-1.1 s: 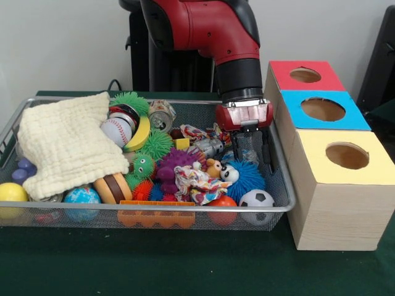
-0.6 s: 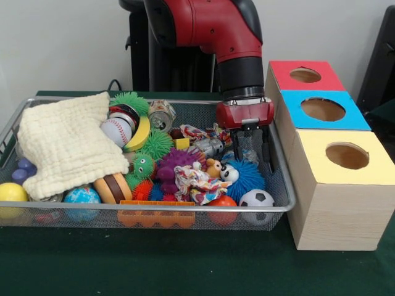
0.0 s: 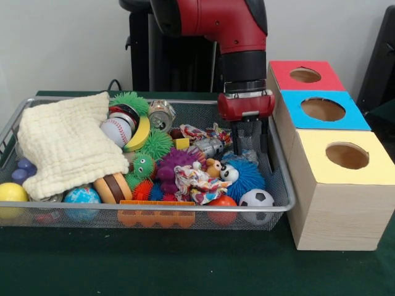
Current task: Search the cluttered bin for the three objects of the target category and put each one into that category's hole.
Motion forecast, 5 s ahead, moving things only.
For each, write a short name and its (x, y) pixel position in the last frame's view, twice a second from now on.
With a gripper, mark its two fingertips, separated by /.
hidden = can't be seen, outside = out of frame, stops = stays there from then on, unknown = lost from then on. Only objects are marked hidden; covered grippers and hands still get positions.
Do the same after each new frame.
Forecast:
crumpled multicolored paper: (206, 134) (200, 135) (196, 135) (196, 135) (201, 134) stops
silver and black toy: (206, 149) (197, 146) (195, 142) (195, 141) (195, 146) stops
gripper: (259, 149)/(240, 152) (222, 133)/(205, 135) (218, 134)/(200, 135) (217, 134)/(200, 135) (213, 117)/(195, 118) (211, 103)/(192, 103) (224, 105)/(206, 106) (237, 117)/(219, 118) (237, 130)/(220, 132) stops

